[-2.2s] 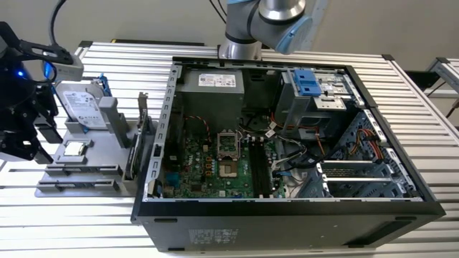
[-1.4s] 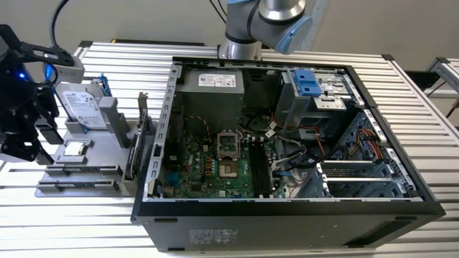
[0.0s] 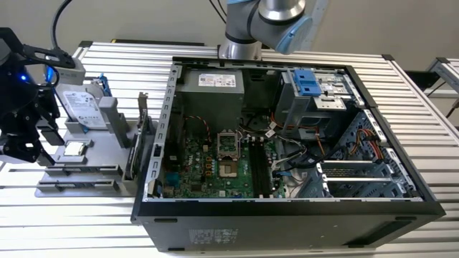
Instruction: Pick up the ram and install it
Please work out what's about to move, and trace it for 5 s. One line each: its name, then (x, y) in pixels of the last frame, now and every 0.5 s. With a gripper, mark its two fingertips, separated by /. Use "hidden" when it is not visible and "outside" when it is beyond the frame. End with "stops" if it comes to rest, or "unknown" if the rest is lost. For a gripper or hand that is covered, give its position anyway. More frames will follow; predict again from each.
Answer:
gripper: (59, 130)/(39, 172) (60, 130)/(40, 172) (60, 132)/(41, 174) (61, 133)/(42, 175) (62, 134)/(43, 175) (62, 135)/(43, 176) (63, 135)/(44, 177) stops

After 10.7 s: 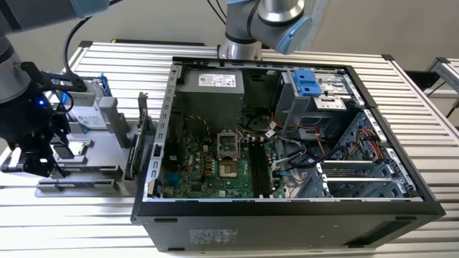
gripper: (68, 144)/(51, 185) (69, 145)/(52, 186) (70, 147)/(53, 187) (72, 149)/(55, 189) (73, 151)/(57, 191) (75, 154)/(59, 194) (76, 156)/(61, 196) (77, 158)/(63, 197) (78, 159)/(64, 199) stops

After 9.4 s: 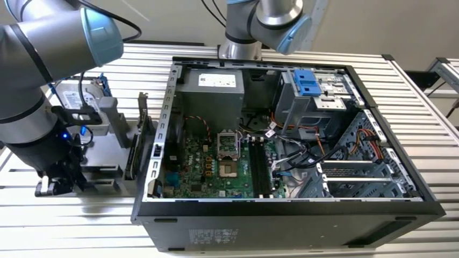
gripper: (82, 166)/(69, 204) (82, 165)/(69, 204) (81, 164)/(68, 203) (81, 164)/(68, 203) (77, 186)/(77, 186) (77, 186)/(77, 186) (77, 186)/(77, 186) (77, 185)/(77, 185) (76, 184)/(76, 184) stops

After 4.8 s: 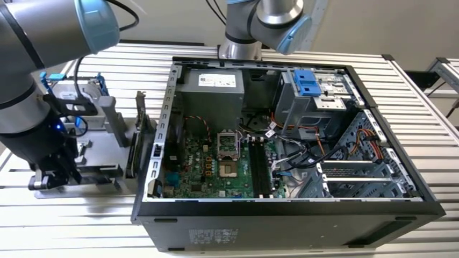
RAM stick: (72, 181) (72, 180) (71, 180) (71, 179) (70, 179) (69, 178) (68, 177) (67, 176) stops
gripper: (74, 182)/(74, 182) (73, 181)/(73, 181) (73, 180)/(73, 180) (73, 180)/(73, 180) (72, 180)/(72, 180) (71, 178)/(71, 178) (70, 177)/(70, 177) stops

